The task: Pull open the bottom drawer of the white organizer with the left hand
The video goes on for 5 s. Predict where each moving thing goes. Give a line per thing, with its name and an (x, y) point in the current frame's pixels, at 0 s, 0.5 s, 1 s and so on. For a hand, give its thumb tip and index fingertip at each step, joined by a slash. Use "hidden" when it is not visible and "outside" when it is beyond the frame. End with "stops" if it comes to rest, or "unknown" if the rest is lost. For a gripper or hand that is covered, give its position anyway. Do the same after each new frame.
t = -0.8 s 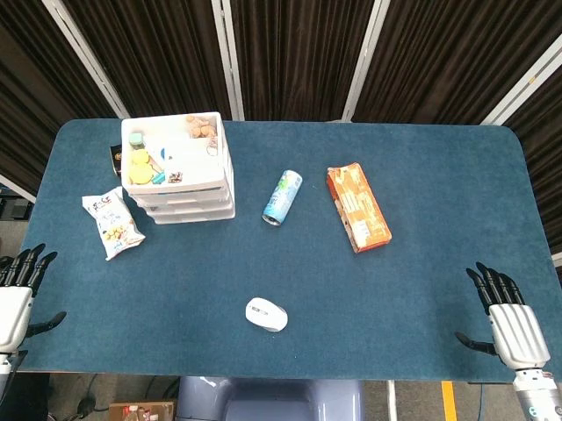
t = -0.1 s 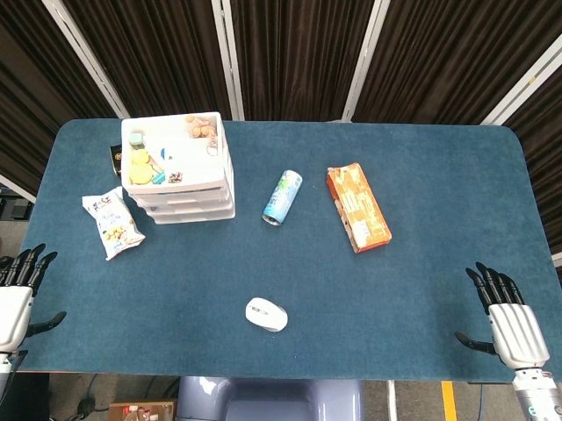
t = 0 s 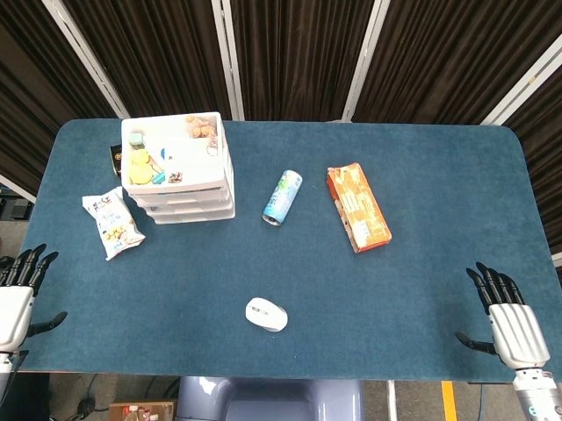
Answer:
clear plastic bottom drawer: (191, 201) (191, 201) (191, 201) (191, 201) (191, 201) (191, 201) (192, 201) (194, 203) (196, 210) (198, 217) (198, 218)
left robot hand: (67, 313)/(58, 253) (77, 276)/(75, 238) (132, 258)/(129, 227) (165, 251)/(160, 225) (193, 245)/(187, 223) (204, 241)/(197, 221) (214, 237)/(208, 218) (216, 238)/(211, 220) (218, 245)/(215, 227) (212, 258)/(213, 239) (200, 258)/(205, 238)

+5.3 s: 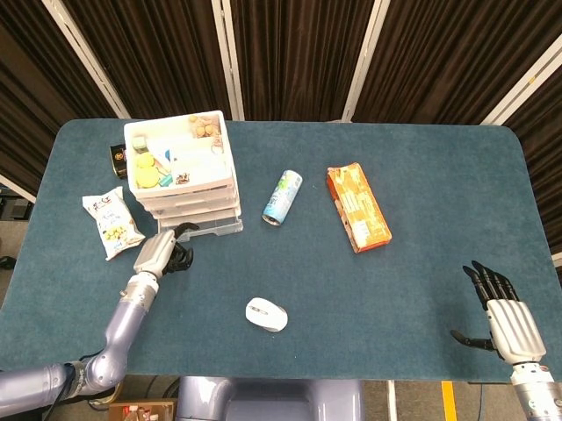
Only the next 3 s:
clear plastic bottom drawer: (198, 218) (198, 218) (201, 224) (206, 237) (209, 242) stops
left robot hand: (191, 249)/(199, 228) (189, 246)/(194, 229) (194, 253)/(199, 239) (199, 267)/(206, 255) (197, 276)/(205, 244) (161, 287)/(166, 230) (116, 300)/(118, 239)

